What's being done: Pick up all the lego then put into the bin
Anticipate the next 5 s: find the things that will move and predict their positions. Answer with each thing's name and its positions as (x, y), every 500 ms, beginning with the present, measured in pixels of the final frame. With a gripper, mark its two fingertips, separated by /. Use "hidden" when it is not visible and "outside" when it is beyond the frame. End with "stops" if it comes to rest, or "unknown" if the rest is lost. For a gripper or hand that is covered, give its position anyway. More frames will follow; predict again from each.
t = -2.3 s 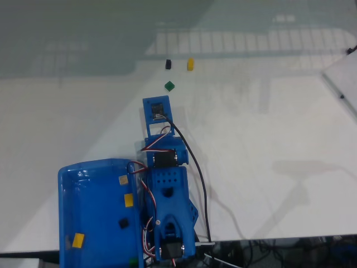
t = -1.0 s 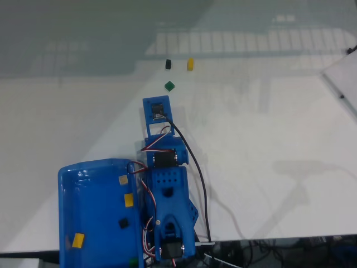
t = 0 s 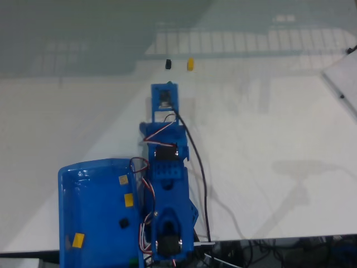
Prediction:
green lego brick: (170, 86) hidden hidden hidden hidden hidden hidden hidden hidden hidden (119, 215)
gripper: (170, 125)/(148, 124) (178, 90)/(157, 75) (181, 83)/(165, 68) (180, 89)/(166, 77) (180, 89)/(169, 80) (178, 90)/(171, 84) (177, 86)/(174, 84) (126, 78)/(121, 77) (89, 176)/(85, 180) (97, 177)/(76, 197) (154, 80)/(130, 75)

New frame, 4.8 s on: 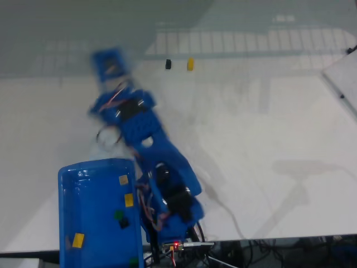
black lego brick: (168, 64) hidden hidden hidden hidden hidden hidden hidden hidden hidden (122, 206)
gripper: (118, 106)/(92, 110) (170, 78)/(148, 72) (176, 62)/(156, 57) (180, 61)/(163, 57) (180, 63)/(166, 59) (180, 65)/(174, 64) (179, 66)/(177, 65) (116, 54)/(114, 54) (90, 163)/(88, 165) (103, 183)/(91, 204) (117, 91)/(92, 97)

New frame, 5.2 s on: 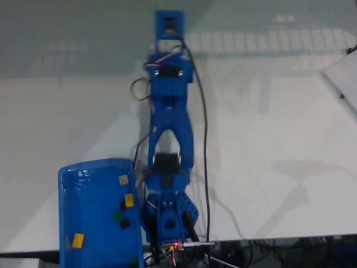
yellow lego brick: (190, 64) hidden hidden hidden hidden hidden hidden hidden hidden hidden (95, 200)
gripper: (172, 63)/(148, 61) (201, 58)/(181, 54) (202, 61)/(183, 58) (201, 64)/(184, 61) (201, 64)/(190, 63) (201, 65)/(199, 65) (163, 49)/(161, 48) (85, 116)/(82, 117) (95, 191)/(93, 194) (96, 191)/(82, 213) (136, 99)/(136, 99)

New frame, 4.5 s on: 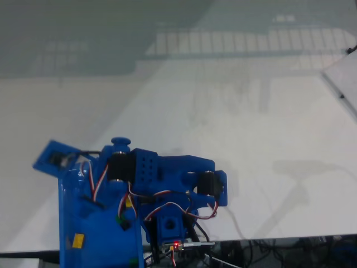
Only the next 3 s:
gripper: (96, 191)/(82, 213) (136, 99)/(136, 99) (162, 121)/(162, 121) (167, 132)/(167, 132) (170, 150)/(170, 150) stops

